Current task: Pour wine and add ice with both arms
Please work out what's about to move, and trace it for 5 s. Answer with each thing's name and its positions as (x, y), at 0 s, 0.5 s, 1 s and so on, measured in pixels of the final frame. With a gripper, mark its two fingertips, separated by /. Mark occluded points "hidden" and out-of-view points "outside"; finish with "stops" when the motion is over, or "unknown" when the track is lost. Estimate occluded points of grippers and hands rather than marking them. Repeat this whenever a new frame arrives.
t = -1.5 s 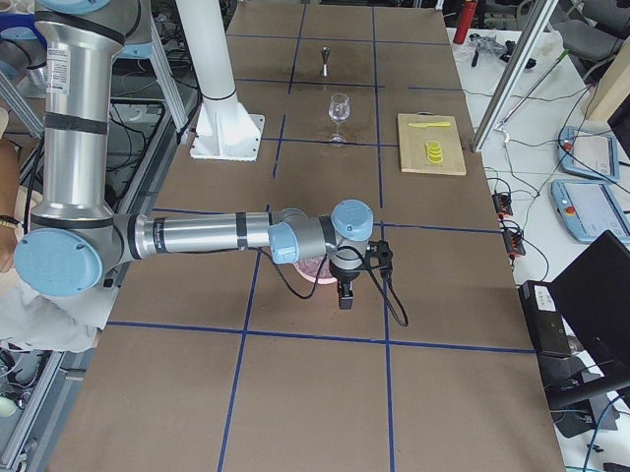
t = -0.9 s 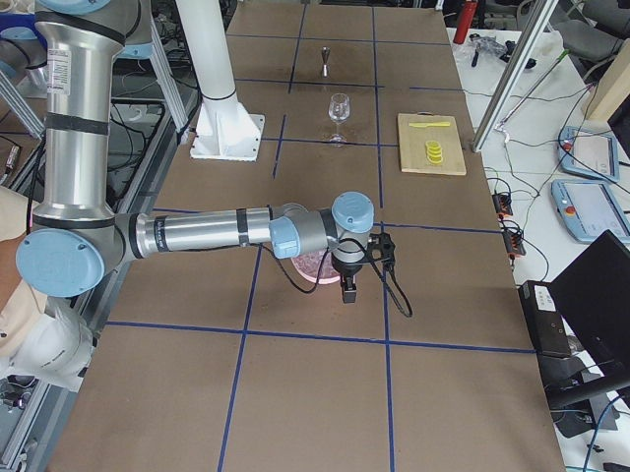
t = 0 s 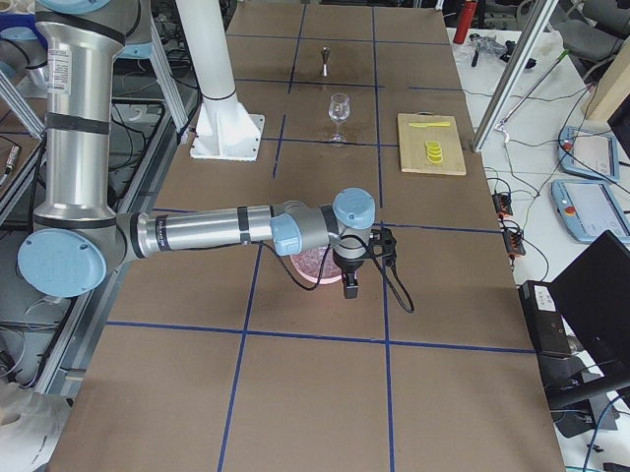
robot's left gripper: outside outside/(341, 2) (349, 10)/(339, 16) (340, 25)/(333, 31) (329, 37)/(324, 43) (318, 45)/(313, 52) (313, 49)/(308, 56) (318, 48)/(313, 57) (318, 50)/(314, 59) (322, 53)/(319, 63) (324, 54)/(322, 64)
robot's right gripper: (343, 262)/(348, 293) (341, 253)/(346, 283) stops

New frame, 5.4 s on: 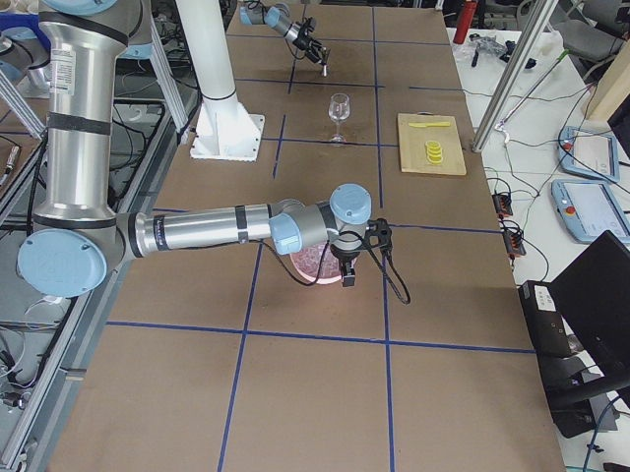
steel jigger: (325, 62) (325, 62) (326, 61) (326, 61) (327, 61) (328, 65) (328, 70) (329, 75) (330, 83) stops
robot's left gripper: (325, 56)/(323, 66) (324, 58)/(323, 68) (325, 63)/(323, 69) (325, 65)/(324, 67) (327, 62)/(327, 64) (329, 58)/(328, 60) (328, 70)/(327, 72) (331, 81)/(329, 83) (331, 89)/(329, 92) (337, 87)/(334, 90) (338, 87)/(335, 91)

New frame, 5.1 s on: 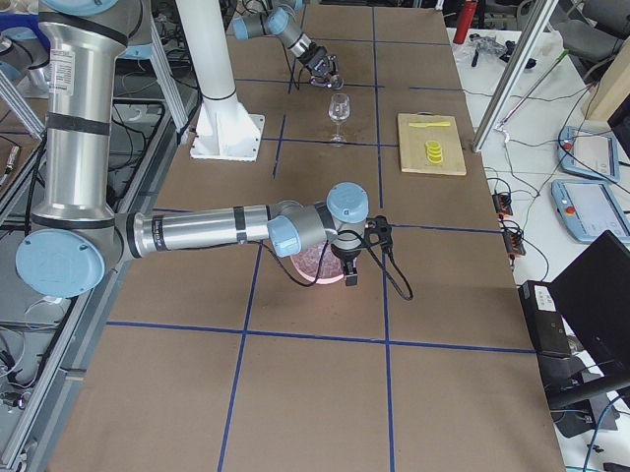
steel jigger: (332, 82) (333, 82) (335, 82) (337, 82) (341, 75) (346, 65) (347, 54) (345, 48) (342, 44) (339, 40) (338, 46)
robot's left gripper: (338, 87)/(335, 91) (338, 85)/(334, 89) (339, 82)/(335, 85) (341, 84)/(336, 86) (342, 84)/(337, 86) (350, 68)/(346, 71) (351, 55)/(348, 59) (348, 53)/(345, 57) (343, 50)/(340, 54) (340, 43)/(338, 46) (339, 48)/(338, 51)

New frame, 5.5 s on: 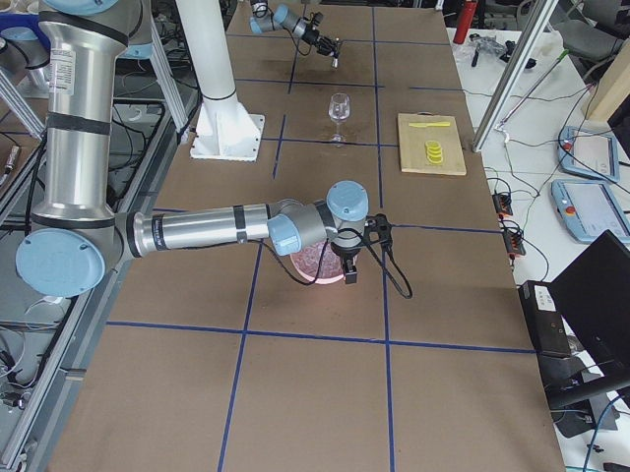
robot's left gripper: (336, 56)/(335, 58) (335, 60)/(333, 62) (334, 64)/(332, 66) (333, 65)/(332, 67) (333, 64)/(330, 68) (331, 60)/(325, 68) (320, 60)/(311, 68) (316, 53)/(307, 60) (322, 34)/(312, 42) (333, 15)/(324, 22) (345, 2)/(339, 9)
robot's right gripper: (342, 248)/(348, 277) (341, 248)/(347, 277) (341, 248)/(347, 277) (341, 248)/(346, 277) (341, 248)/(346, 277) (341, 247)/(347, 277) (340, 247)/(346, 277) (340, 247)/(346, 277) (342, 233)/(346, 262) (334, 213)/(335, 240) (319, 219)/(319, 244)

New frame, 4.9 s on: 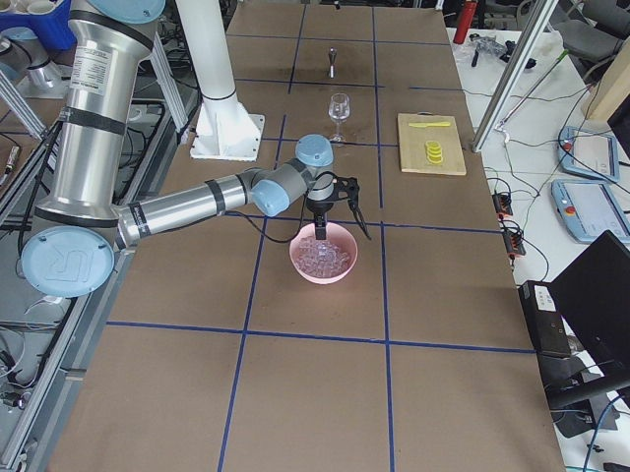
clear ice cube: (321, 260) (321, 260) (321, 260) (323, 241) (325, 219) (328, 189) (332, 119) (333, 109) (334, 98) (335, 96) (338, 109)
robot's right gripper: (322, 213)/(322, 238) (321, 233)/(320, 255) (322, 241)/(321, 260) (323, 246)/(322, 259) (322, 233)/(322, 239) (336, 176)/(334, 183) (336, 106)/(333, 112) (329, 80)/(326, 86) (333, 84)/(330, 89) (338, 89)/(335, 94) (346, 83)/(335, 102)

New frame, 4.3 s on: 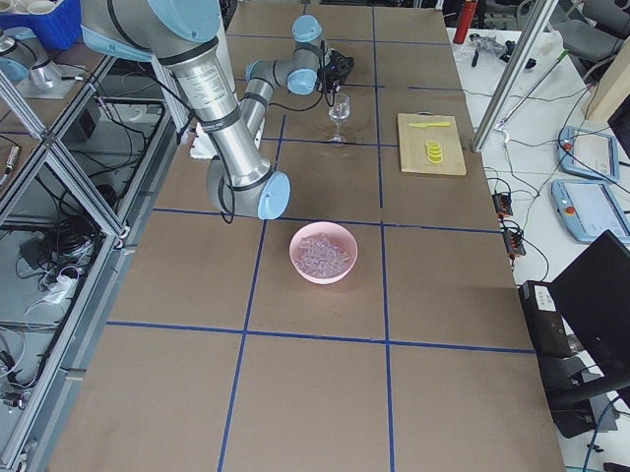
clear ice cube: (335, 91) (337, 104) (339, 116) hidden hidden (339, 116) stops
robot's left gripper: outside/(329, 3) outside/(327, 3) outside/(327, 4) outside/(333, 3) outside/(346, 6) outside/(350, 1) stops
robot's right gripper: (336, 87)/(333, 92) (343, 84)/(335, 100) (352, 91)/(340, 112) (366, 126)/(355, 149) (364, 182)/(358, 210) (342, 246)/(345, 275) (341, 250)/(345, 280) stops

